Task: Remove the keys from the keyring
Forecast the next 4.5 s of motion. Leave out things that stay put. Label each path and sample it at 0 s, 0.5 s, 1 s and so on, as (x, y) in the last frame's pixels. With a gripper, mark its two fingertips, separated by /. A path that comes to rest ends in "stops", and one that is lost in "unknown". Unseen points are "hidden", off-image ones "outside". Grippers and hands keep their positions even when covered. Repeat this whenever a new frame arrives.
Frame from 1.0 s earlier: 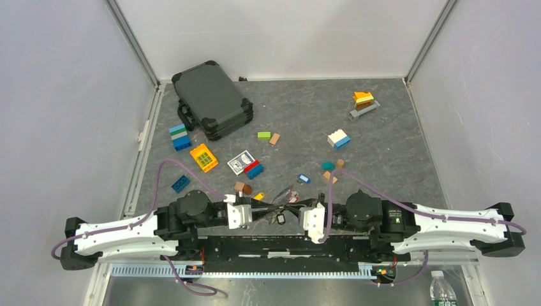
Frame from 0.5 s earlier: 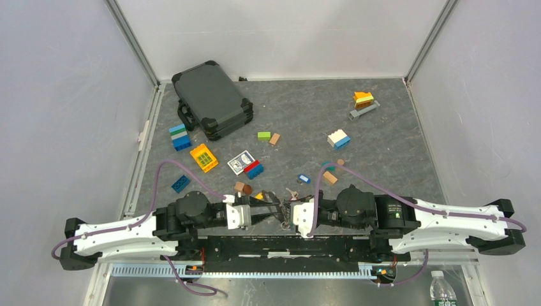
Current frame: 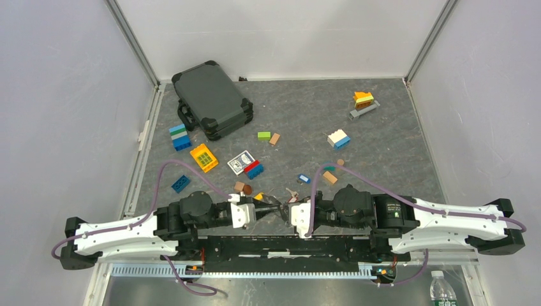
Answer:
large metal keyring with keys: (277, 208) (283, 211) (282, 211) (278, 209) (274, 209) (271, 201) (270, 187) (270, 173) (282, 163) (284, 161)
black key tag: (286, 220) (285, 221) (286, 220) (285, 218) (281, 215) (279, 211) (278, 206) (277, 200) stops
robot's left gripper: (280, 206)/(281, 208) (281, 207)/(281, 207) (280, 207)/(280, 207) (278, 207)/(278, 207) (276, 206)/(276, 206) (256, 196)/(256, 196) (248, 186)/(248, 186) (264, 160)/(264, 161) (235, 135)/(258, 141) (195, 152)/(219, 147)
robot's right gripper: (284, 204)/(284, 204) (282, 207)/(282, 207) (283, 206)/(283, 206) (285, 207)/(285, 207) (287, 206)/(287, 206) (290, 184)/(290, 184) (288, 181)/(300, 165) (300, 184)/(314, 170) (307, 185)/(328, 172) (322, 168)/(344, 162)

